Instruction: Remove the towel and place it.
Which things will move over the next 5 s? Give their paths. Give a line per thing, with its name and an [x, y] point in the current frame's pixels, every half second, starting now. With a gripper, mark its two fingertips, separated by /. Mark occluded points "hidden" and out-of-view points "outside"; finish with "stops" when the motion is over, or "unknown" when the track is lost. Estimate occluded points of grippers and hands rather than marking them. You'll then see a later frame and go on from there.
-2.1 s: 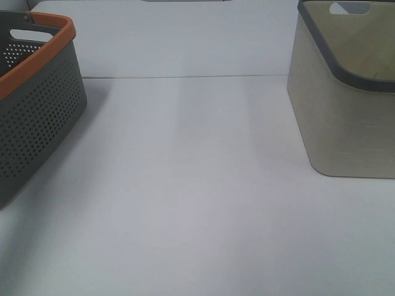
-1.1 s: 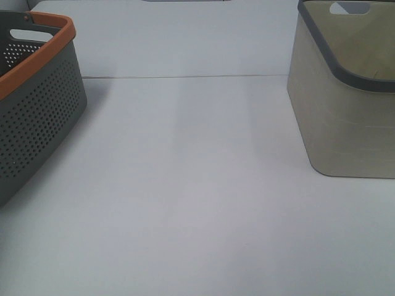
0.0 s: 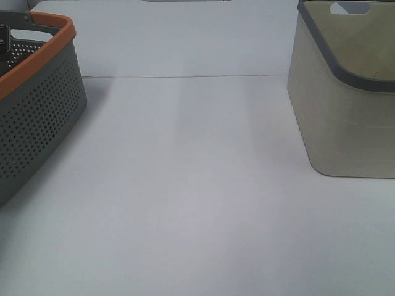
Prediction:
brown towel: [11, 83] [11, 83] [11, 83] [11, 83] [9, 81] [8, 80] [5, 74] [2, 68] [28, 64] [94, 62] [161, 59]

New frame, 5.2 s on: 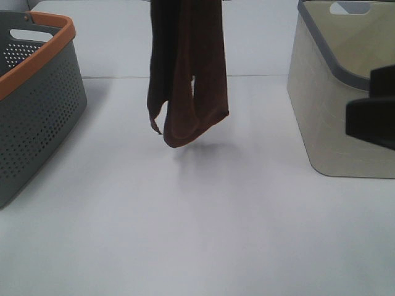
brown towel: [188, 59] [200, 64] [200, 66] [205, 71] [208, 72] [204, 72] [194, 80] [183, 92] [173, 100] [172, 72] [173, 54]
right gripper: [347, 118]/[371, 83] [289, 117]/[312, 88] [236, 133]/[259, 108] [209, 146]/[234, 120] [199, 151]/[218, 129] [194, 147]/[208, 132] [205, 134]/[217, 124] [230, 118]/[236, 110] [247, 94]/[248, 88] [220, 20]/[221, 15] outside

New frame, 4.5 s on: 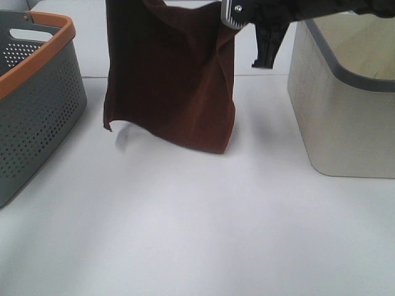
brown towel: [172, 73] [173, 55] [174, 38] [189, 33] [191, 82] [181, 125] [185, 143] [189, 161] [191, 178] [191, 186] [191, 186]
left gripper: outside outside outside outside [137, 56]/[141, 54] [124, 106]/[129, 104] [105, 144]/[110, 142] [85, 181]/[90, 179] [87, 194]/[94, 190] [94, 192]/[103, 186] [104, 178]/[113, 172]
right gripper: [220, 20]/[221, 15] outside outside outside [241, 69]/[243, 64] [240, 125]/[242, 120] [257, 167]/[263, 166] [274, 209]/[284, 213] [271, 220]/[282, 227] [267, 210]/[278, 219] [266, 184]/[276, 195]

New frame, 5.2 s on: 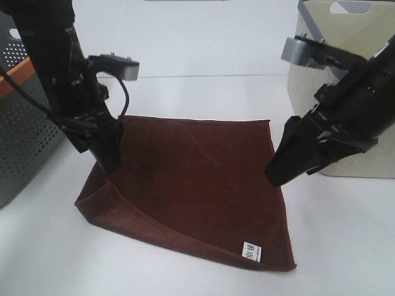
left gripper: [107, 173]/[117, 166] [84, 79]/[94, 71] outside outside outside outside outside outside outside outside outside
right gripper: [265, 173]/[275, 186] [343, 63]/[350, 74] outside outside outside outside outside outside outside outside outside

